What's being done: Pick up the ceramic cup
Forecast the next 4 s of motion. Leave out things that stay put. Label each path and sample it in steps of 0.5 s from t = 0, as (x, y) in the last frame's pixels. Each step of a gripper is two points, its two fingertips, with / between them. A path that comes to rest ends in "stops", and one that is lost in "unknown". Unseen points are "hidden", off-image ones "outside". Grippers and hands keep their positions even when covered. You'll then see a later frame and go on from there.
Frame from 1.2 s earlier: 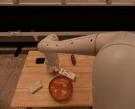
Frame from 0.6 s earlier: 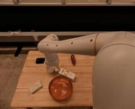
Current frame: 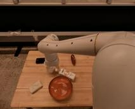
white cup: (50, 66) (50, 66) (50, 66) (50, 66) (50, 66) (50, 66) (50, 66) (47, 64) (45, 61)
robot's right gripper: (47, 72)/(60, 71) (47, 72)/(60, 71) (47, 72)/(60, 70) (49, 64)/(61, 63) (49, 64)/(61, 63) (50, 66)/(60, 65) (53, 66)/(56, 66) (51, 64)/(52, 64) (50, 62)/(51, 62)

